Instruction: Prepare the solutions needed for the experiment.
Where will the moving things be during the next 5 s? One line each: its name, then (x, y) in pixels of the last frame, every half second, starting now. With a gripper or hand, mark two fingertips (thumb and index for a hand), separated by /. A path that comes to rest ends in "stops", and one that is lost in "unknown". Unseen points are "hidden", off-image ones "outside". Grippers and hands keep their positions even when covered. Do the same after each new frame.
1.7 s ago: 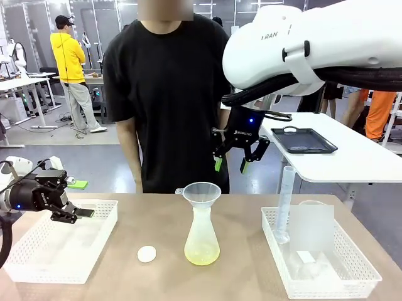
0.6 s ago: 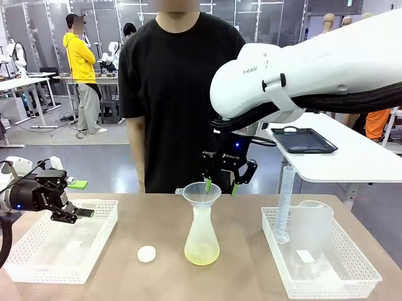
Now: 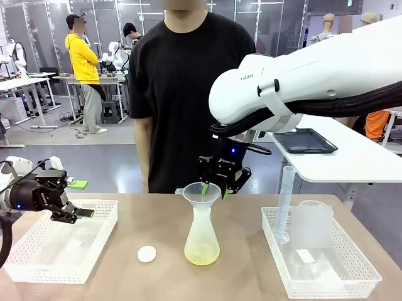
translucent plastic funnel: (201, 198) (200, 198) (199, 197) (197, 191) (195, 186) (194, 173) (194, 161) (241, 178) (287, 196) (303, 212) (315, 227)
hand on the right: outside outside outside outside (234, 187)/(236, 193) (234, 187)/(236, 193) (234, 187)/(236, 193) (234, 187)/(236, 193) (234, 187)/(236, 193) (233, 180)/(236, 185) (228, 179)/(233, 185)
robot's right gripper: (220, 198)/(206, 194) (214, 201)/(212, 200) (213, 201)/(212, 201) (212, 198)/(211, 198) (210, 188)/(209, 188) (212, 173)/(210, 173) (210, 164)/(209, 163) (237, 173)/(235, 172) (304, 202)/(302, 202) (339, 221)/(338, 220) (332, 232)/(330, 231)

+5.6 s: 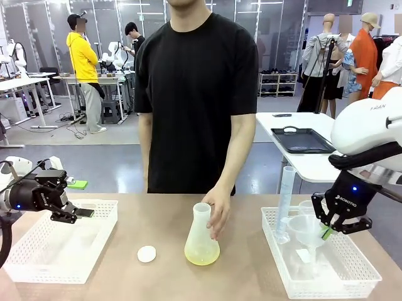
translucent plastic funnel: (307, 233) (316, 245) (324, 257) (328, 267) (314, 264) (304, 259) stops
conical flask with yellow liquid: (202, 238) (200, 230) (198, 222) (195, 213) (195, 203) (199, 196) (193, 190) (193, 190) (194, 190) (193, 192) (190, 196)
white screw cap: (146, 254) (146, 254) (146, 254) (146, 254) (147, 250) (159, 220) (191, 161) (191, 162) (191, 162) (190, 164) (187, 168)
hand on the left: (149, 189)/(146, 196) (148, 189)/(146, 196) (148, 188)/(146, 195) (149, 192)/(145, 199) (154, 212)/(144, 222) (167, 214)/(158, 228) (188, 158)/(193, 161) (187, 161)/(197, 149) (186, 161)/(199, 150) (184, 164)/(197, 159) (182, 171)/(193, 168)
hand on the right: (202, 204)/(209, 226) (201, 197)/(203, 218) (200, 189)/(198, 209) (200, 182)/(194, 199) (199, 172)/(196, 186) (199, 165)/(199, 178) (194, 163)/(193, 173) (194, 163)/(194, 173) (193, 163)/(195, 174) (193, 165)/(195, 175) (191, 167)/(198, 181)
robot's right gripper: (326, 240)/(320, 236) (329, 245)/(315, 236) (334, 247)/(311, 232) (334, 247)/(311, 232) (333, 246)/(310, 231) (315, 217)/(295, 198) (302, 189)/(291, 167) (278, 191)/(274, 170) (278, 189)/(278, 167) stops

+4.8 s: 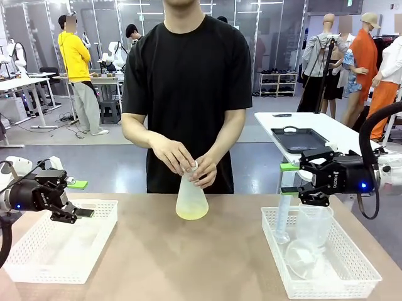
translucent plastic funnel: (304, 259) (304, 259) (304, 259) (304, 259) (304, 259) (304, 259) (304, 259) (304, 259) (304, 259) (304, 259) (299, 241)
conical flask with yellow liquid: (192, 193) (188, 200) (179, 232) (177, 246) stops
white screw cap: (188, 166) (184, 172) (177, 201) (176, 217) stops
white plastic basket: (319, 254) (319, 254) (319, 254) (319, 254) (319, 254) (319, 254) (319, 254) (319, 254) (319, 254) (319, 254) (305, 236)
clear graduated cylinder: (285, 206) (285, 206) (285, 206) (285, 206) (285, 206) (285, 206) (285, 206) (285, 206) (285, 206) (285, 206) (283, 190)
clear plastic beaker: (313, 223) (313, 223) (313, 223) (313, 223) (313, 223) (313, 223) (313, 223) (313, 223) (313, 223) (313, 223) (311, 210)
hand on the left: (183, 168)/(195, 166) (179, 175)/(190, 173) (169, 202)/(183, 202) (170, 200)/(178, 203) (169, 179)/(165, 184) (156, 188)/(151, 193) (142, 197)/(138, 203) (147, 193)/(143, 199) (220, 189)/(220, 198) (317, 276)/(334, 292) (293, 247)/(303, 259)
hand on the right: (192, 166)/(194, 176) (189, 167)/(204, 188) (216, 177)/(219, 181) (234, 183)/(237, 185) (232, 188)/(233, 191) (229, 189)/(232, 192) (227, 191)/(231, 193) (229, 190)/(233, 193) (264, 194)/(274, 199) (274, 202)/(288, 208) (276, 187)/(290, 195)
robot's left gripper: (86, 188)/(92, 213) (86, 188)/(92, 213) (86, 188)/(92, 213) (86, 188)/(92, 213) (86, 188)/(92, 213) (86, 188)/(92, 213) (93, 197)/(97, 210) (131, 204)/(132, 202) (135, 207)/(135, 203) (142, 213)/(144, 203) (140, 229)/(149, 209)

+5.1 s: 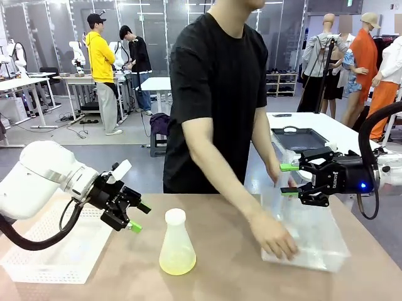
translucent plastic funnel: (298, 237) (271, 187) (258, 148) (275, 134) (294, 134) (302, 139) stops
white plastic basket: (303, 232) (274, 182) (261, 144) (277, 131) (296, 131) (304, 136) stops
clear graduated cylinder: (283, 187) (259, 150) (246, 122) (260, 113) (280, 114) (287, 119) stops
clear plastic beaker: (310, 207) (282, 166) (266, 134) (277, 122) (296, 122) (303, 128) stops
hand on the left: (288, 241)/(297, 253) (264, 187)/(267, 197) (259, 146)/(257, 155) (282, 131)/(280, 139) (301, 130)/(298, 139) (308, 136)/(305, 144) (309, 137)/(306, 145) (307, 137)/(306, 144) (298, 136)/(300, 140) (299, 137)/(301, 145) (299, 137)/(301, 145)
hand on the right: (276, 184)/(290, 193) (258, 151)/(268, 158) (249, 124)/(255, 130) (262, 114)/(267, 119) (279, 114)/(285, 119) (282, 117)/(288, 122) (284, 117)/(287, 122) (283, 118)/(286, 121) (277, 121)/(282, 120) (282, 122)/(287, 121) (282, 122)/(287, 121)
robot's left gripper: (140, 230)/(150, 211) (140, 227)/(150, 208) (140, 227)/(158, 205) (139, 227)/(160, 207) (148, 230)/(170, 210) (159, 233)/(182, 214) (164, 240)/(188, 222) (167, 242)/(193, 225) (169, 240)/(197, 224) (173, 242)/(197, 230) (180, 240)/(190, 235)

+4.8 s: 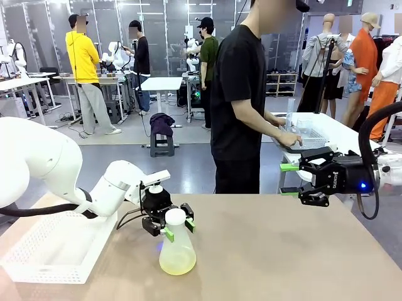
conical flask with yellow liquid: (177, 246) (177, 246) (177, 246) (141, 228) (104, 211) (73, 199) (52, 206) (56, 215) (65, 223) (70, 228) (71, 230)
white screw cap: (175, 217) (175, 216) (174, 216) (136, 197) (98, 179) (62, 167) (38, 175) (45, 186) (57, 196) (63, 201) (63, 203)
hand on the left: (299, 137)/(301, 145) (299, 137)/(301, 145) (302, 138)/(304, 145) (306, 138)/(308, 144) (309, 137)/(313, 143) (311, 137)/(315, 142) (310, 137)/(313, 142) stops
hand on the right: (282, 122)/(287, 121) (282, 122)/(287, 122) (283, 121)/(288, 122) (285, 121)/(291, 122) (288, 120)/(294, 123) stops
robot's left gripper: (177, 240)/(193, 233) (185, 237)/(186, 237) (181, 238)/(189, 234) (166, 223)/(175, 220) (112, 202)/(123, 199) (66, 187)/(76, 182) (48, 191)/(56, 186) (60, 200)/(67, 195) (71, 210)/(77, 205) (76, 215)/(82, 210) (69, 222)/(84, 210)

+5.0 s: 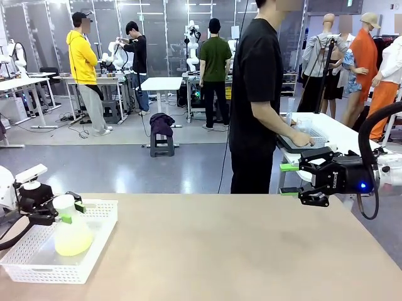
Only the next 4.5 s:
robot's left gripper: (69, 222)/(84, 210) (54, 229)/(79, 211) (50, 229)/(74, 211) (50, 229)/(75, 211) (50, 229)/(75, 211) (43, 228)/(67, 210) (10, 217)/(36, 208) (3, 185)/(31, 199) (2, 176)/(22, 199) (7, 176)/(22, 202)

